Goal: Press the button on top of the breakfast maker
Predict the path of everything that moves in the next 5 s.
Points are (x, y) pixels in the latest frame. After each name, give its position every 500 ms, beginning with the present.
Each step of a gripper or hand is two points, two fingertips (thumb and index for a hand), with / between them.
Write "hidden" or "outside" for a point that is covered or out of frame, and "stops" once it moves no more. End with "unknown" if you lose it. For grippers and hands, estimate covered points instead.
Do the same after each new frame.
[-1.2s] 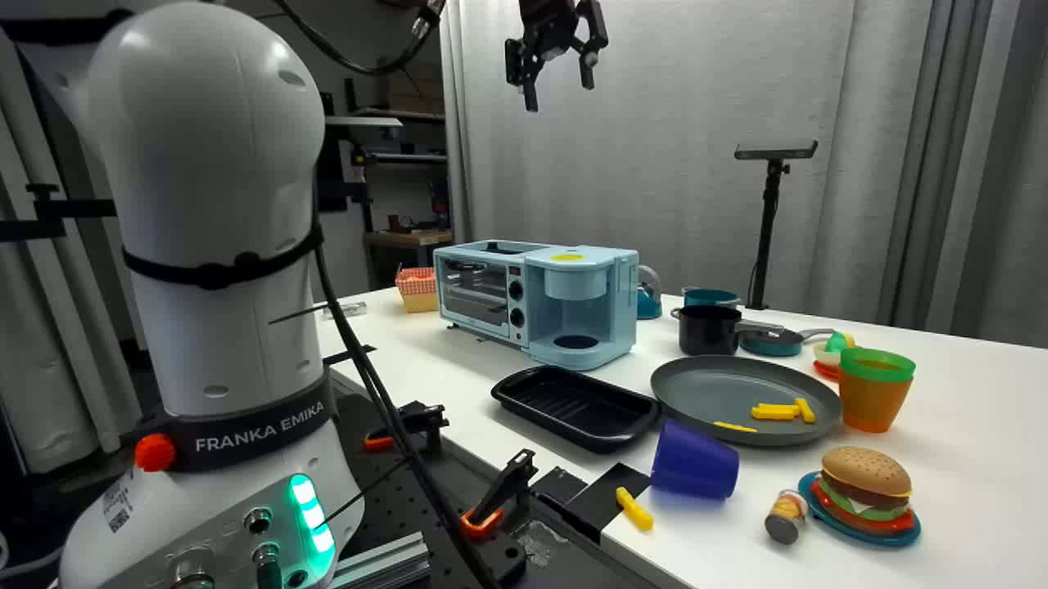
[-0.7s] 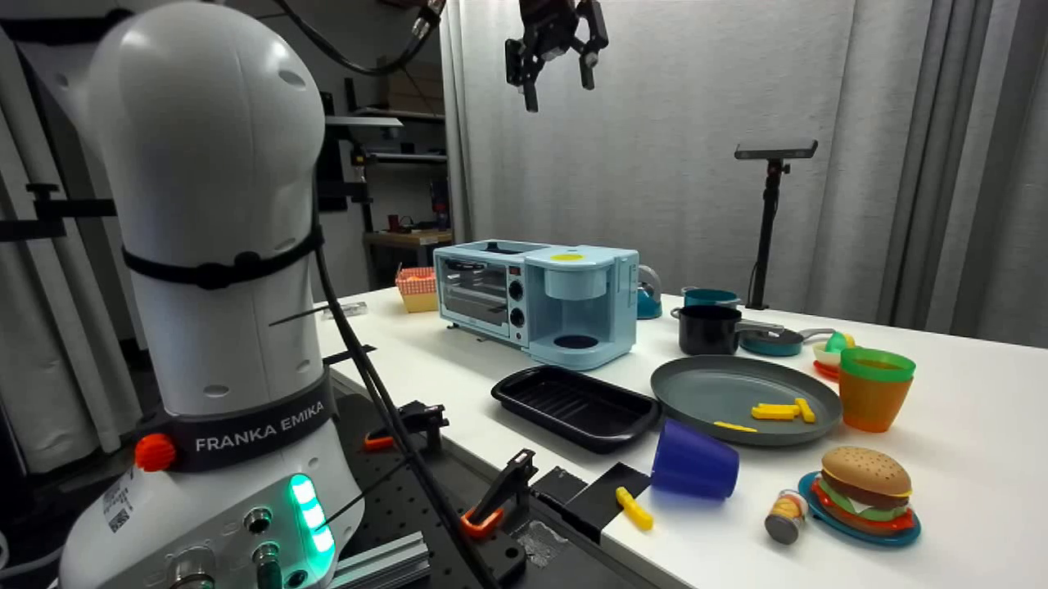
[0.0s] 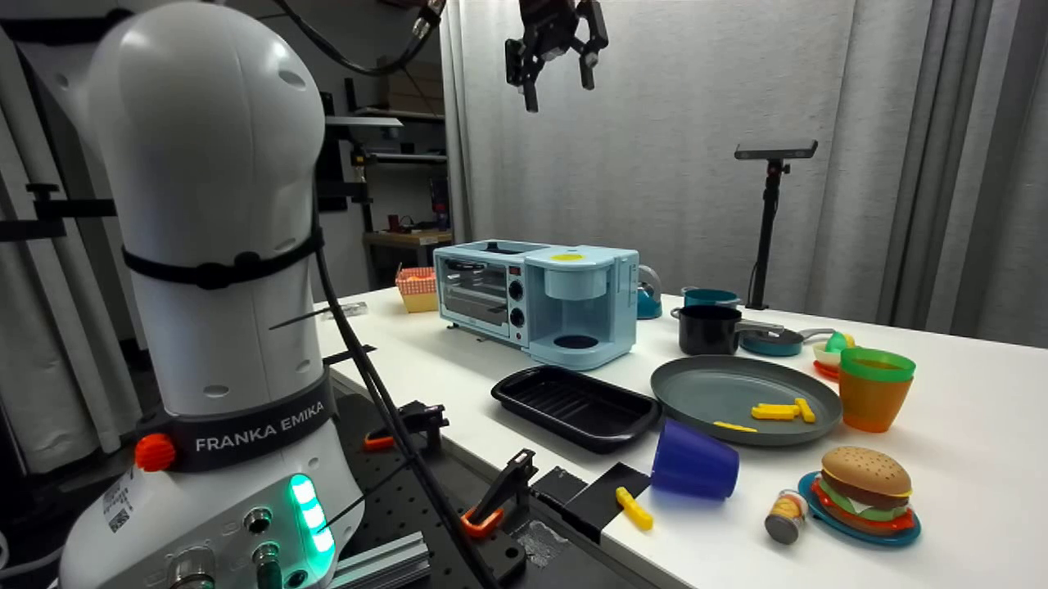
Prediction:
human hand: outside outside outside outside outside (10, 158)/(40, 167) (29, 182)/(62, 187) (43, 201)/(75, 207) (57, 219)/(86, 226) (76, 232)/(104, 235) (85, 237)/(115, 240)
gripper: (588, 87)/(537, 110) (588, 88)/(537, 111) (581, 103)/(540, 120) (566, 128)/(555, 133) (562, 148)/(562, 148) (562, 166)/(561, 166) (562, 179)/(561, 179) (561, 194)/(560, 194) (558, 211)/(558, 211) (560, 222)/(560, 222) (565, 226)/(564, 226)

